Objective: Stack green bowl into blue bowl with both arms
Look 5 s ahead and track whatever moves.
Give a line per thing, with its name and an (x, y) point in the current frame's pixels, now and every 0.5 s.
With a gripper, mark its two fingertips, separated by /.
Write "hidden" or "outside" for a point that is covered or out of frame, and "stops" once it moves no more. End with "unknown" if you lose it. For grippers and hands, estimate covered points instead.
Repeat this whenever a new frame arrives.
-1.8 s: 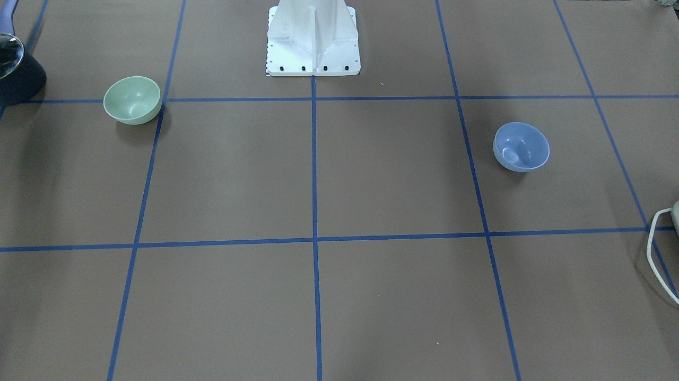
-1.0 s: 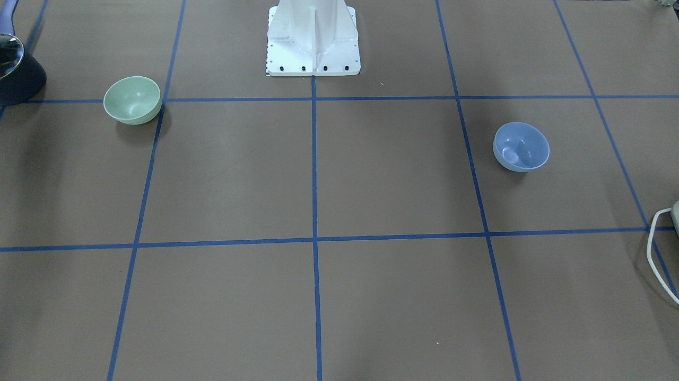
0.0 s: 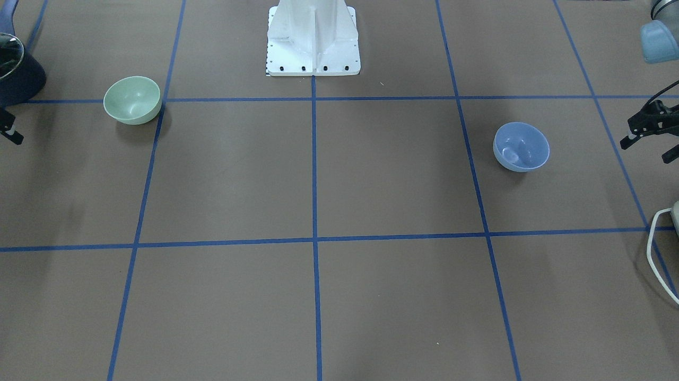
green bowl: (133, 101) (133, 101) (133, 101) (133, 101) (133, 101) (133, 101) (133, 101) (133, 101) (133, 101) (139, 110) (150, 125)
blue bowl: (521, 147) (521, 147) (521, 147) (521, 147) (521, 147) (521, 147) (521, 147) (520, 147) (518, 148) (485, 150) (431, 152)
robot's left gripper: (662, 161)/(622, 148) (630, 163)/(592, 152) (605, 165)/(569, 154) (586, 162)/(552, 152) (571, 161)/(538, 152) (566, 162)/(534, 154) (562, 163)/(532, 154) (559, 162)/(531, 154) (545, 161)/(534, 158) (528, 156)/(527, 156) (487, 160)/(486, 159)
robot's right gripper: (27, 138)/outside (70, 126)/(35, 133) (97, 124)/(63, 129) (109, 111)/(75, 117) (116, 99)/(84, 107) (122, 96)/(90, 105) (122, 98)/(93, 105) (118, 103)/(107, 106) (113, 108)/(112, 109) (109, 111)/(108, 112) (114, 124)/(112, 125)

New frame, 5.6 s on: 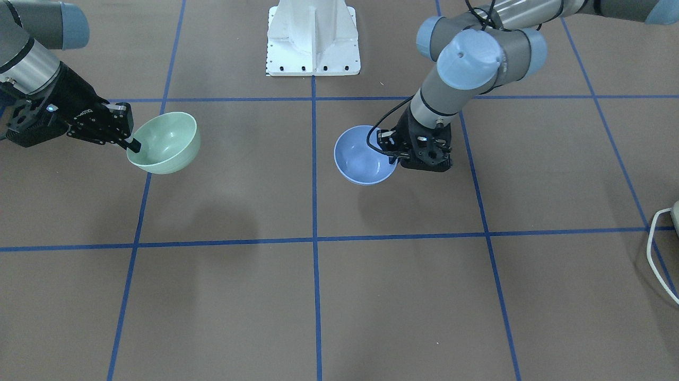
green bowl: (163, 143) (195, 149) (224, 153) (248, 150) (271, 147) (292, 146) (303, 148) (314, 150) (314, 153) stops
blue bowl: (366, 156) (336, 161) (315, 164) stops
robot's left gripper: (396, 163)/(394, 162) (354, 165)/(352, 165) (343, 171)/(341, 171) (340, 171)/(338, 171) (375, 171)/(342, 166) (489, 169)/(447, 158) (592, 148)/(547, 133) (643, 133)/(596, 117) (654, 130)/(606, 114) stops
robot's right gripper: (138, 151)/(137, 152) (172, 160)/(170, 161) (189, 159)/(187, 160) (193, 159)/(191, 159) (221, 154)/(219, 154) (271, 149)/(269, 150) (287, 152)/(285, 152) (287, 155)/(285, 156) (290, 159)/(288, 160) stops

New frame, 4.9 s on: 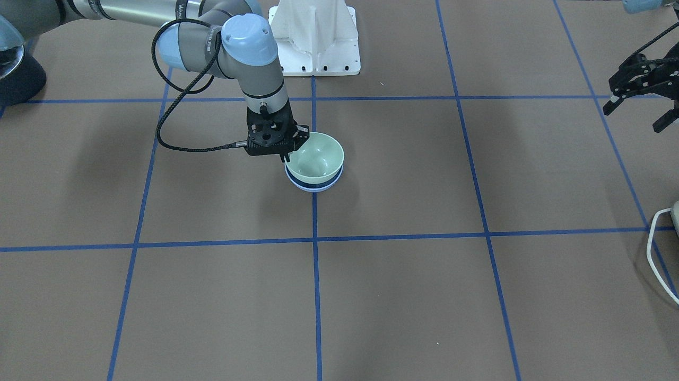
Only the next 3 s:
robot's left gripper: (655, 128)/(607, 113) (655, 129)/(608, 113) (656, 129)/(608, 113) outside/(635, 116) outside outside outside
robot's right gripper: (288, 164)/(287, 164) (288, 165)/(286, 165) (298, 171)/(274, 173) (267, 189)/(223, 196) (123, 219)/(71, 231) outside outside

